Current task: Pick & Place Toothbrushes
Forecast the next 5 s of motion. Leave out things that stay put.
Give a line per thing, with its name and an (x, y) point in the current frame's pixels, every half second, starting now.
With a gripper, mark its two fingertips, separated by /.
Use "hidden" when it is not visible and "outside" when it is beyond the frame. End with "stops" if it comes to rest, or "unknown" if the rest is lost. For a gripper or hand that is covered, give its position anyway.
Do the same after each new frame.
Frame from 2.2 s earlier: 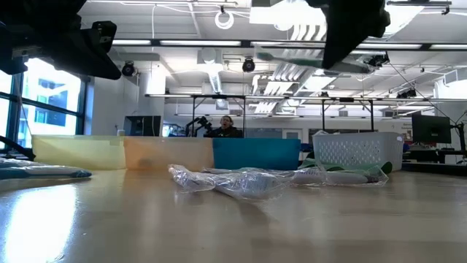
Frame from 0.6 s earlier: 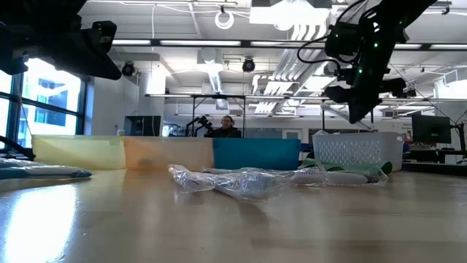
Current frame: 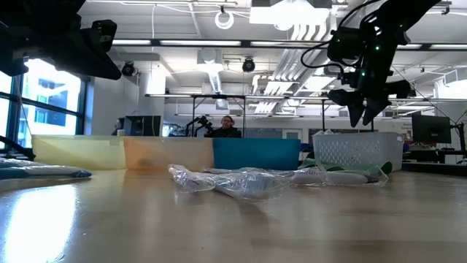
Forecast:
robot's right gripper: (356, 127)/(366, 125) (322, 120)/(328, 123) (291, 89)/(293, 91) (282, 61)/(283, 62) (280, 97)/(280, 97) (284, 124)/(284, 124) (286, 131)/(292, 133) (284, 143)/(290, 146) (285, 150)/(291, 152) (289, 155)/(294, 157) (298, 168)/(303, 170)

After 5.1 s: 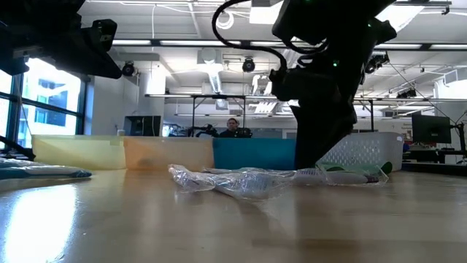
wrapped purple and white toothbrush: (306, 177) (303, 167) (299, 157) (290, 130) (269, 82) (252, 83) (256, 106) hidden hidden hidden hidden
robot's right gripper: (297, 171)/(302, 172) (295, 187)/(299, 187) (298, 185)/(299, 185) (286, 131)/(286, 132) (264, 83)/(265, 84) (252, 81)/(253, 82) (256, 108)/(256, 108) (255, 118)/(257, 118) (252, 114)/(261, 118) (241, 86)/(243, 89) (250, 93)/(250, 94)

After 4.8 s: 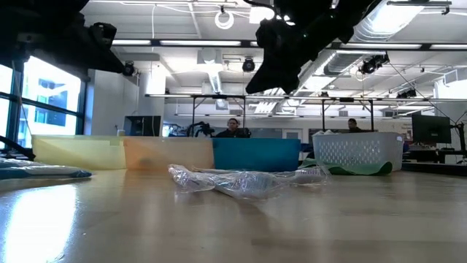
wrapped light blue toothbrush: (242, 184) (242, 184) (242, 184) (242, 184) (242, 184) (242, 184) (242, 184) (242, 185) (241, 188) (244, 188) (249, 146)
robot's left gripper: (123, 68)/(123, 68) (128, 67)/(128, 67) (128, 69)/(128, 69) (127, 71)/(127, 71) (124, 76)/(124, 76) (122, 79)/(122, 79) stops
robot's right gripper: (246, 90)/(247, 91) (249, 87)/(249, 87) (242, 58)/(242, 58) (237, 50)/(237, 50) (227, 94)/(227, 94) (232, 105)/(232, 105) (229, 114)/(247, 125) (229, 158)/(253, 166) (233, 186)/(256, 191) (246, 188)/(246, 189) (260, 155)/(260, 155)

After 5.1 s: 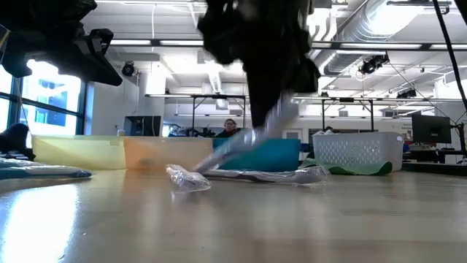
wrapped light blue toothbrush: (250, 137) (243, 104) (237, 71) (231, 38) (211, 22) (203, 22) (200, 28) (201, 28) (203, 38) (194, 67) (184, 94)
robot's left gripper: (121, 81)/(121, 81) (128, 69)/(128, 70) (162, 41)/(162, 41) (169, 29)/(169, 29) (171, 27)/(172, 10) (183, 23)/(184, 2) (187, 29)/(189, 9) (188, 23)/(188, 17) (188, 22)/(188, 21) (184, 51)/(184, 50) (171, 93)/(171, 92)
robot's right gripper: (258, 132)/(259, 133) (264, 51)/(264, 52) (263, 48)/(263, 48) (241, 34)/(241, 34) (224, 17)/(224, 17) (217, 22)/(217, 22) (214, 24)/(214, 24) (214, 24)/(214, 24) (213, 24)/(213, 24) (252, 31)/(253, 31) (264, 36)/(264, 36)

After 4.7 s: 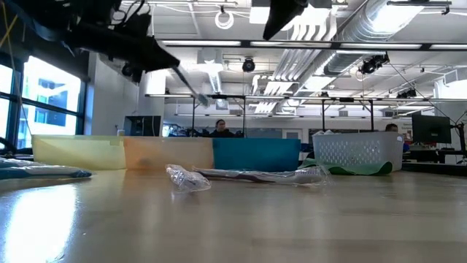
wrapped light blue toothbrush: (188, 83) (182, 102) (177, 120) hidden hidden hidden hidden hidden hidden hidden hidden
robot's left gripper: (178, 64)/(178, 63) (173, 107)/(174, 106) (177, 121)/(179, 118) (178, 114)/(182, 113) (181, 109)/(184, 109) (176, 99)/(176, 98) (134, 78)/(134, 78) (94, 86)/(94, 86) (61, 43)/(61, 43) outside outside
robot's right gripper: (266, 39)/(267, 39) (263, 35)/(263, 36) (262, 35)/(262, 35) (262, 35)/(262, 35) (265, 44)/(265, 44) (259, 80)/(259, 80) (245, 82)/(245, 82) (249, 91)/(249, 91) stops

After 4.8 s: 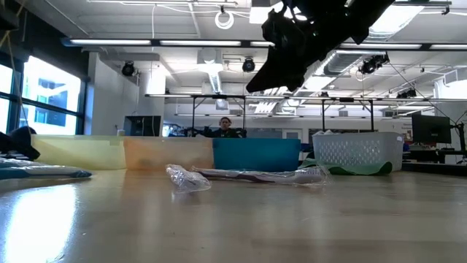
wrapped orange and white toothbrush: hidden hidden hidden hidden hidden hidden hidden hidden (18, 28) (38, 46) (71, 75)
robot's left gripper: outside outside outside outside outside outside outside outside outside (51, 59)/(50, 58) (90, 78)/(89, 78)

